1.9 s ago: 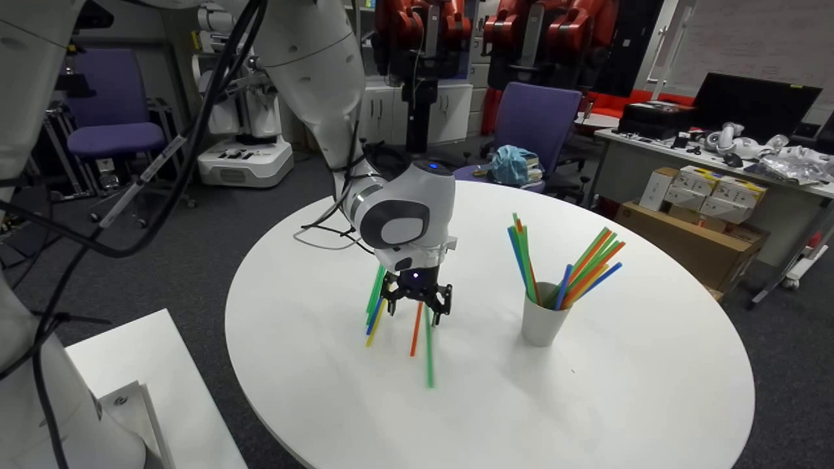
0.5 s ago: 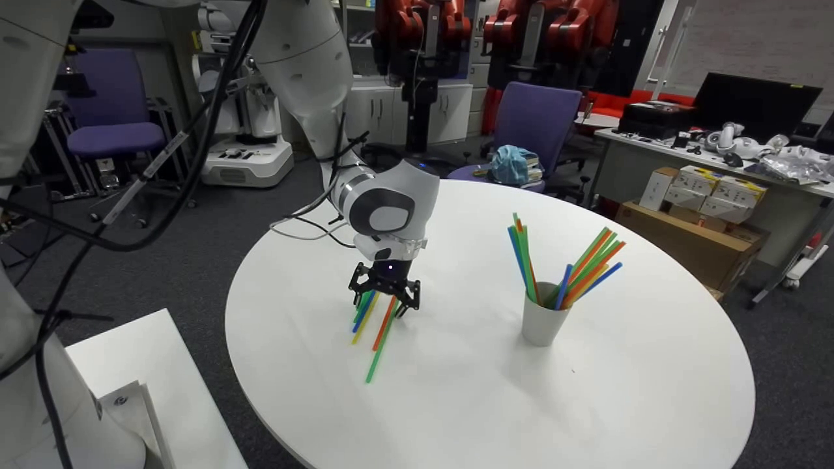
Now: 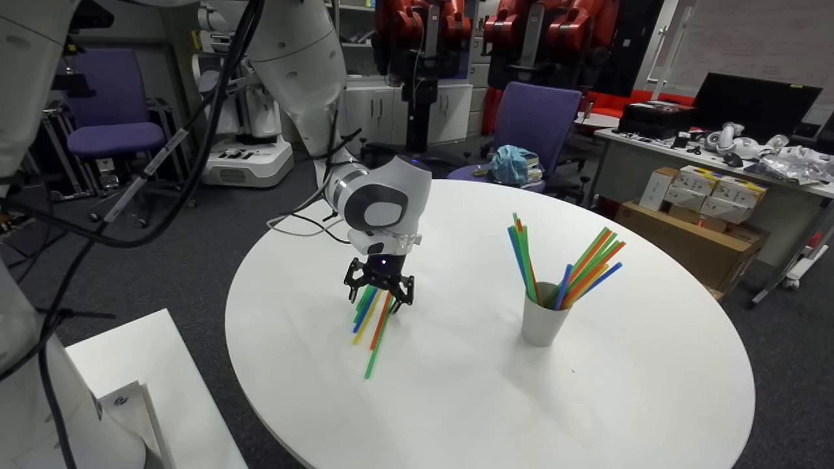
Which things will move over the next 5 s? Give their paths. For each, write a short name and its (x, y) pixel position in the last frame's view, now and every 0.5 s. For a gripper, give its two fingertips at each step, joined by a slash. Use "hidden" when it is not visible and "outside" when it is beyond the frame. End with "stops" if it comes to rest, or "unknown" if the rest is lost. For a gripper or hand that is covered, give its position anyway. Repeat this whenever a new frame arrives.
gripper: (355, 302)/(391, 314) (353, 294)/(388, 306) (375, 297)/(409, 309) (383, 298)/(417, 308) (418, 276)/(453, 284) (454, 253)/(491, 261) (475, 231)/(514, 222) (485, 223)/(523, 211) (498, 222)/(538, 208) (514, 224)/(542, 214) (524, 224)/(528, 222)

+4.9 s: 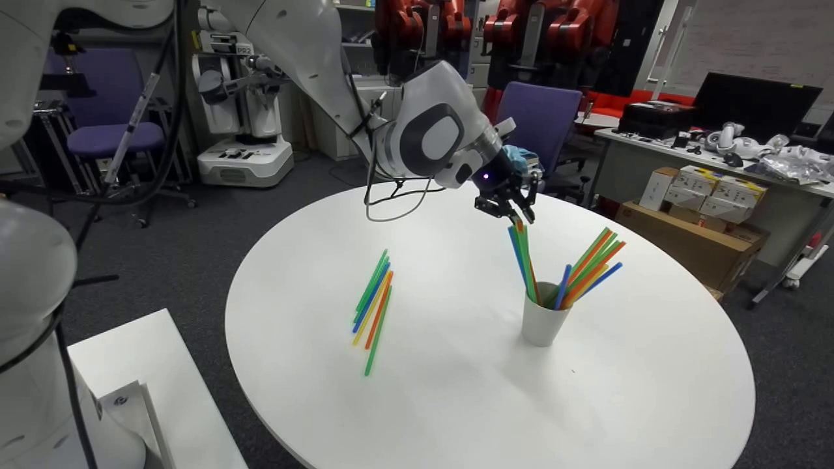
green straw: (528, 274) (528, 274) (528, 274) (528, 274) (529, 275) (533, 272) (538, 263) (541, 242) (532, 217) (522, 200) (506, 184)
green straw: (569, 279) (569, 279) (569, 279) (569, 279) (569, 279) (567, 278) (563, 276) (553, 274) (541, 271) stops
gripper: (522, 224)/(532, 220) (524, 224)/(525, 224) (512, 229)/(534, 220) (504, 231)/(544, 214) (515, 234)/(536, 226) (525, 233)/(525, 233) (527, 230)/(527, 229) (533, 193)/(533, 192) (521, 172)/(521, 171) (510, 158)/(510, 158) (498, 139)/(498, 138)

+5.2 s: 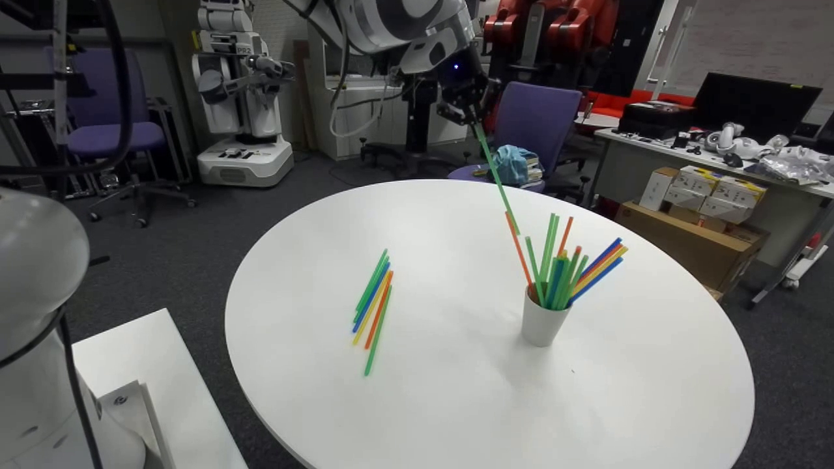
green straw: (498, 179) (466, 212) (433, 245) (413, 279) (417, 314) (420, 328) (421, 329) (422, 329) (422, 330) (471, 332) (477, 336)
gripper: (485, 138)/(485, 137) (458, 140)/(459, 140) (438, 180)/(439, 180) (415, 238)/(416, 238) (409, 268)/(424, 267) (412, 268)/(448, 268) (417, 293)/(457, 292) (419, 324)/(458, 318) (424, 330)/(465, 324) (419, 333)/(460, 328) (406, 326)/(446, 322)

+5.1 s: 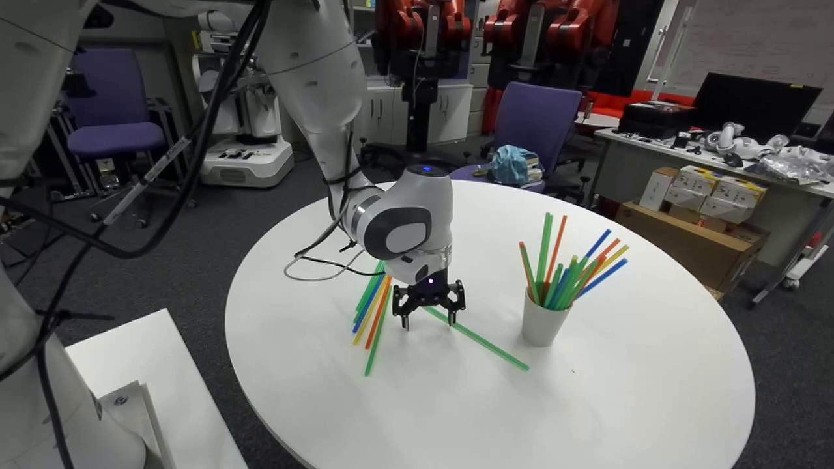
green straw: (476, 337) (476, 337) (476, 337) (476, 338) (476, 343) (455, 348) (418, 329) (389, 314) stops
gripper: (409, 327)/(449, 323) (429, 322)/(469, 313) (415, 314)/(447, 301) (424, 327)/(450, 314) (442, 329)/(452, 325) (445, 318)/(446, 318) (419, 309)/(419, 309) (391, 291)/(392, 291) (385, 282)/(407, 288) (427, 265)/(465, 270) (477, 250)/(519, 248)

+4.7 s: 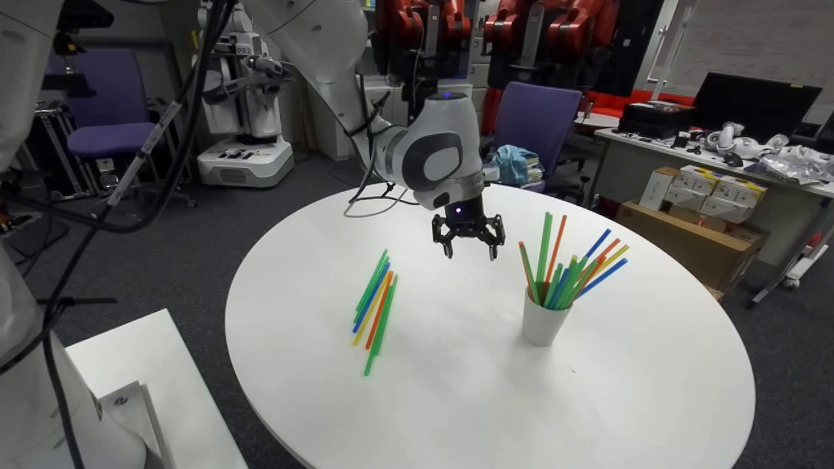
gripper: (452, 257)/(490, 259) (481, 243)/(522, 237) (500, 228)/(541, 223) (507, 229)/(546, 230) (507, 230)/(544, 232) (518, 217)/(555, 218) (528, 222)/(550, 223) (542, 229)/(543, 229) (540, 231)/(552, 232) (530, 229)/(561, 231) (520, 231)/(557, 234)

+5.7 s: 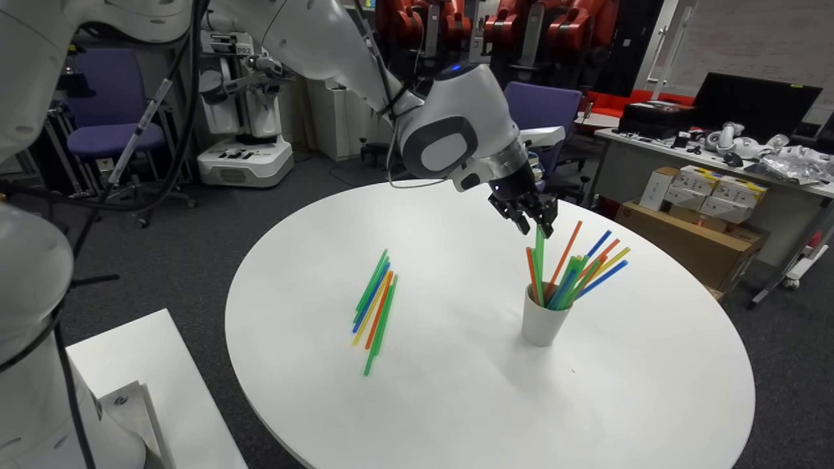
green straw: (538, 274) (538, 274) (538, 274) (538, 274) (538, 274) (538, 274) (538, 274) (537, 275) (537, 274) (542, 256) (549, 232)
gripper: (527, 232)/(550, 235) (533, 236)/(546, 237) (539, 235)/(540, 235) (525, 232)/(550, 235) (513, 228)/(554, 232) (512, 226)/(551, 231) (519, 226)/(551, 230) (532, 232)/(540, 233) (537, 233)/(537, 233) (550, 203)/(550, 203) (547, 166)/(547, 166)

